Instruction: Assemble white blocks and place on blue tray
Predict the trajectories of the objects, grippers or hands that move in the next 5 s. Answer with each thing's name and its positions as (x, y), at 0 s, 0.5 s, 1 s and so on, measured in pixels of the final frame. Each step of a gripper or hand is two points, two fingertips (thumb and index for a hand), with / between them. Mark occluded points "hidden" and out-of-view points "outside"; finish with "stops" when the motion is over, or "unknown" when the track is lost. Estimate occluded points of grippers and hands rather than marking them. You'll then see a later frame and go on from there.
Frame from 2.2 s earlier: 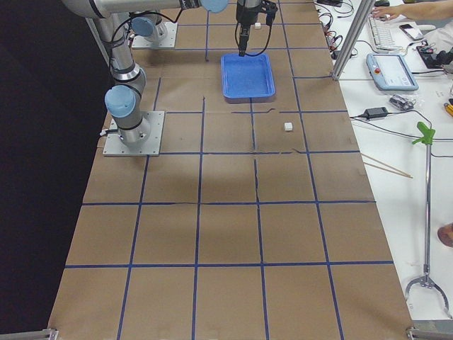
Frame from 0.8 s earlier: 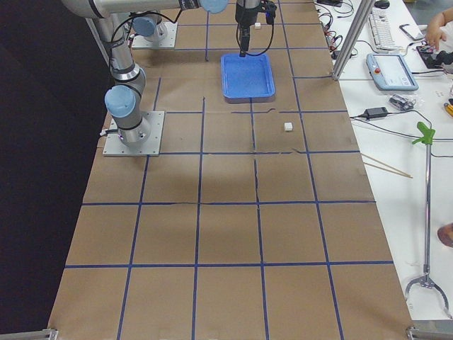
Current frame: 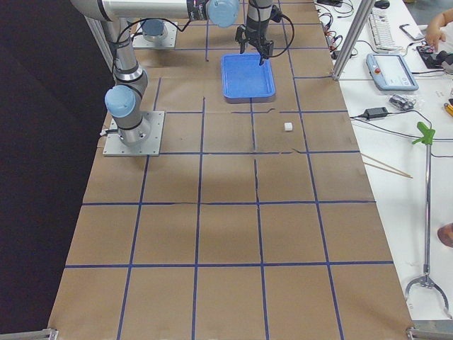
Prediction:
white block: hidden hidden hidden (258, 25) (257, 31) (257, 39) (256, 47) (248, 59) (242, 69) (246, 68) (248, 68)
robot's left gripper: (258, 6)/(261, 15) (260, 17)/(262, 26) (260, 21)/(262, 30) (257, 23)/(259, 30) (257, 25)/(258, 28) (259, 26)/(259, 30) (257, 45)/(257, 48) (245, 62)/(245, 66) (244, 67)/(241, 70) (250, 67)/(244, 68) (248, 70)/(241, 70)
robot's right gripper: (243, 54)/(260, 65) (255, 76)/(278, 80) (278, 92)/(300, 91) (289, 109)/(308, 107) (285, 120)/(303, 118) (278, 125)/(296, 123) (279, 128)/(296, 126) (283, 129)/(292, 128) (287, 128)/(293, 127) (290, 119)/(297, 118) (278, 108)/(285, 108)

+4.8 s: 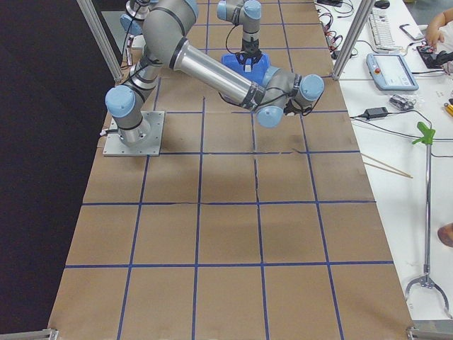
white block: hidden hidden (263, 99) (261, 95) (260, 88) (257, 82) (253, 81) (248, 79) stops
robot's left gripper: (250, 68)/(244, 69) (246, 71)/(240, 71) (246, 74)/(239, 74) (252, 71)/(236, 71) (252, 47)/(235, 49) (237, 9)/(223, 14) outside outside outside stops
robot's right gripper: (286, 113)/(293, 113) (270, 103)/(277, 103) (260, 99)/(268, 99) (259, 98)/(266, 98) (259, 92)/(266, 93) (253, 81)/(259, 81) (245, 77)/(252, 77) (242, 80)/(248, 79) stops

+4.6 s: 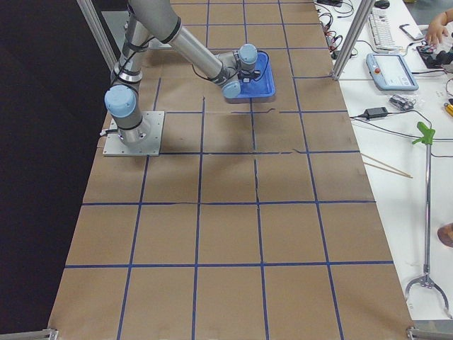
human hand: (437, 45)/(428, 45) (437, 45)/(428, 46) (437, 45)/(428, 46) (438, 41)/(430, 42) (439, 36)/(431, 37) (438, 42)/(429, 43) (437, 45)/(429, 46) stops

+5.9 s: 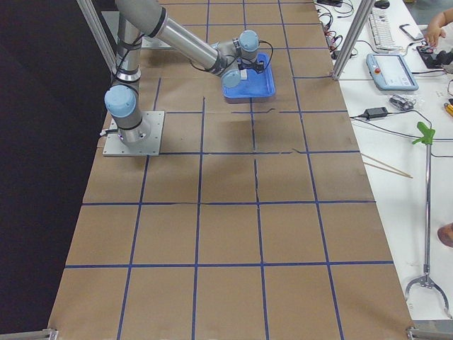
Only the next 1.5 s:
robot's right gripper: (240, 72)/(257, 73) (243, 71)/(260, 77) (248, 67)/(260, 78) (249, 56)/(253, 70)

